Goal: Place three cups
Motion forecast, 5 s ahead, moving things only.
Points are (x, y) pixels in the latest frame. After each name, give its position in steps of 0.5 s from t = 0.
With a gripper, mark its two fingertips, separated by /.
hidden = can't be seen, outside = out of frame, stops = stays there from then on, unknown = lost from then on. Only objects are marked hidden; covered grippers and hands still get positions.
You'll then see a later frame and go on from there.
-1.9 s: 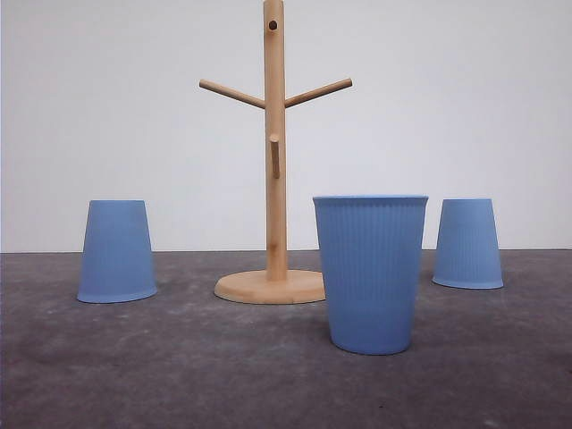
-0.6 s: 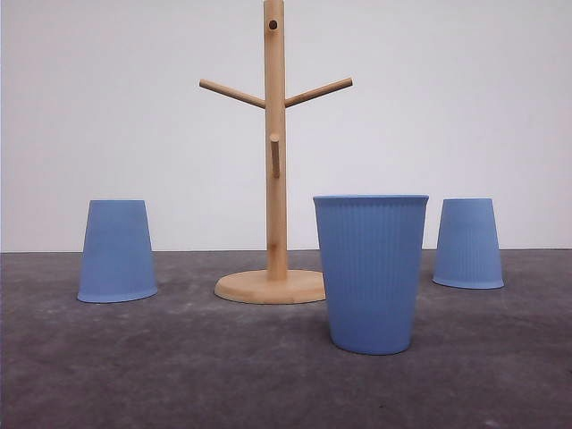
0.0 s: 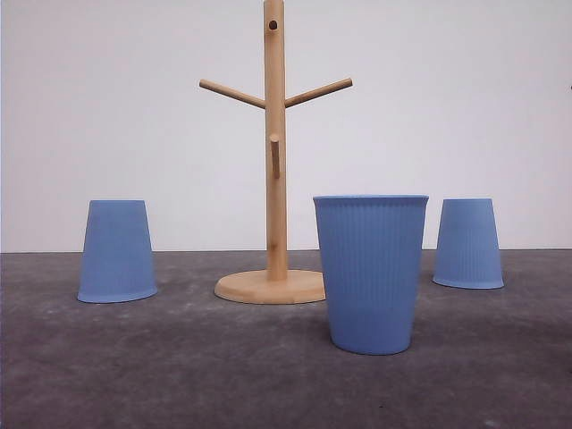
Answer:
blue ribbed cup: (117, 252) (117, 252) (117, 252) (117, 252) (117, 252) (118, 250) (114, 227) (113, 131) (136, 79) (164, 90) (201, 96)
robot's left gripper: outside outside/(23, 106) (55, 163)/(110, 148) (93, 215)/(146, 209) (100, 229)/(150, 223) (109, 224)/(138, 221) (100, 202)/(130, 197) (84, 117)/(111, 98) (103, 69)/(121, 43) (138, 87)/(152, 60) (175, 94)/(188, 66)

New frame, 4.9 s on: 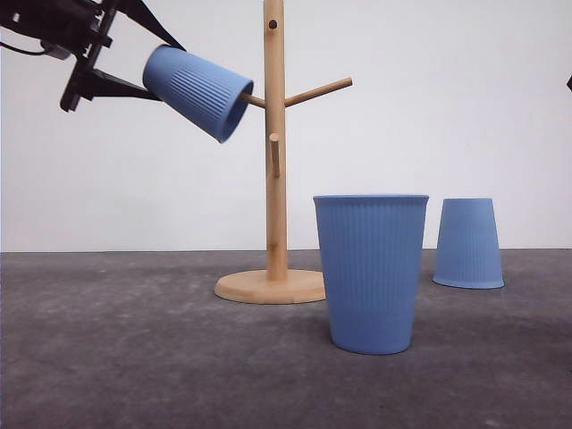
blue ribbed cup: (198, 93) (212, 109) stops
blue ribbed cup: (468, 245) (468, 245) (468, 245) (468, 245) (468, 245) (468, 245) (468, 245) (468, 245) (468, 245) (469, 244) (463, 199)
robot's left gripper: (170, 88)/(183, 60) (182, 110)/(199, 75) (180, 114)/(202, 71) (152, 99)/(179, 59) (54, 79)/(91, 57) (13, 137)/(51, 112) (25, 138)/(62, 113) (21, 140)/(58, 116) (22, 139)/(59, 115) stops
robot's right gripper: outside outside outside outside outside outside (550, 131)/outside (494, 138)/(541, 148) (445, 186)/(491, 194) (443, 229)/(479, 235) (450, 229)/(475, 233)

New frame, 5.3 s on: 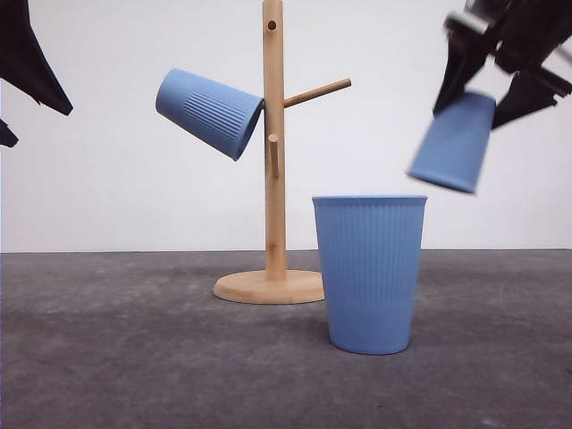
blue ribbed cup: (454, 143) (424, 96) (457, 128) (453, 94) (402, 74) (348, 99) (339, 107) (338, 112) stops
robot's right gripper: (442, 123)/(464, 135) (422, 62)/(435, 84) (469, 121)/(490, 140) (460, 25)/(471, 55) (406, 30)/(413, 59) (352, 73)/(360, 100) (341, 72)/(356, 114) (351, 69)/(368, 116) (383, 53)/(416, 98) (366, 151)/(414, 182) (378, 235)/(416, 251)

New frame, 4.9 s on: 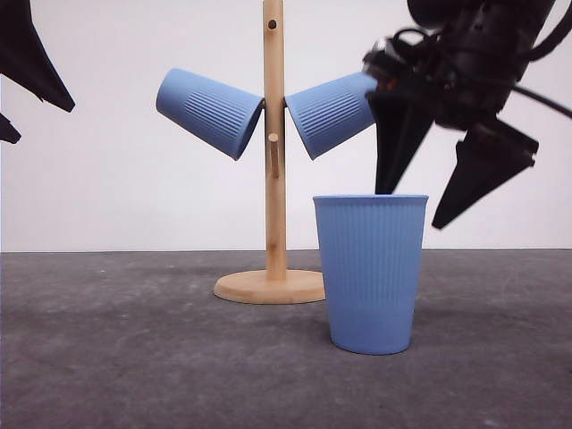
blue ribbed cup: (371, 271) (387, 265) (368, 122) (303, 29) (285, 9) (290, 1) (291, 10) (293, 18) (275, 83) (256, 62) (245, 92)
robot's left gripper: (25, 131)/(62, 110) (25, 131)/(62, 109) (92, 106)/(120, 36) (220, 79)/outside (290, 47)/outside (288, 15)/outside (288, 11)/outside (285, 49)/outside (257, 139)/(284, 78) (246, 81)/(276, 36) (250, 115)/(277, 72)
robot's right gripper: (376, 216)/(415, 234) (407, 264)/(407, 264) (369, 140)/(369, 141) (314, 50)/(314, 51) (304, 42)/(304, 42) (303, 32)/(303, 33) (303, 17)/(314, 63) (347, 26)/(355, 69) (418, 78)/(428, 110) (461, 151)/(479, 174) (458, 150)/(475, 173)

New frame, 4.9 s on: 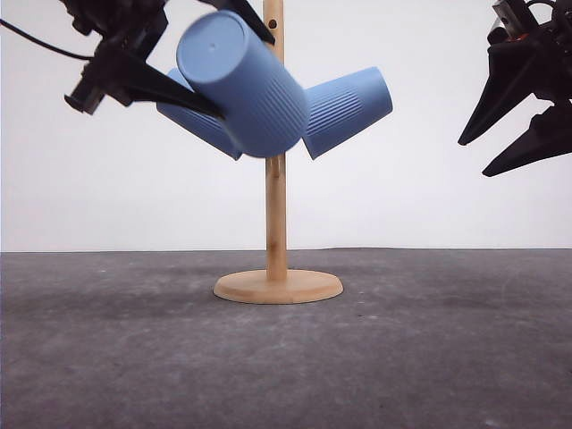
blue ribbed cup: (243, 85) (260, 140) (253, 149) (270, 169) (269, 173) (270, 174) (277, 174) (274, 174) stops
robot's left gripper: (244, 103)/(273, 59) (269, 152)/(293, 113) (255, 166)/(277, 130) (258, 174)/(287, 125) (271, 155)/(296, 102) (162, 178)/(208, 138) (60, 66)/(100, 39) outside/(21, 100) (5, 106)/(5, 106) outside outside
robot's right gripper: (458, 150)/(475, 173) (457, 150)/(474, 173) (456, 150)/(474, 173) (456, 150)/(474, 173) (456, 150)/(474, 173) (459, 148)/(476, 171) (490, 84)/(508, 100) (563, 105)/outside (570, 109)/outside stops

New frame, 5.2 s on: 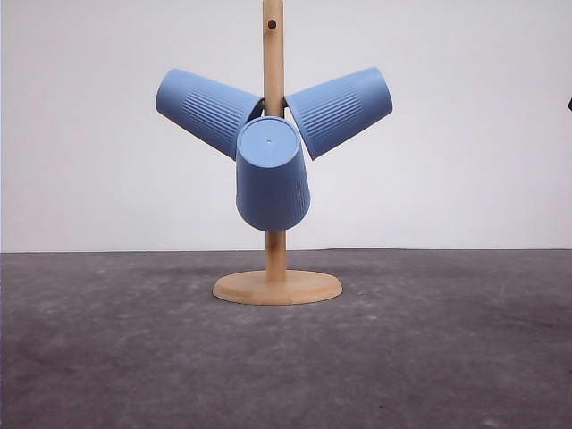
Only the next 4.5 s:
robot's right gripper: (570, 109)/(570, 109) (570, 109)/(570, 109) outside outside outside stops

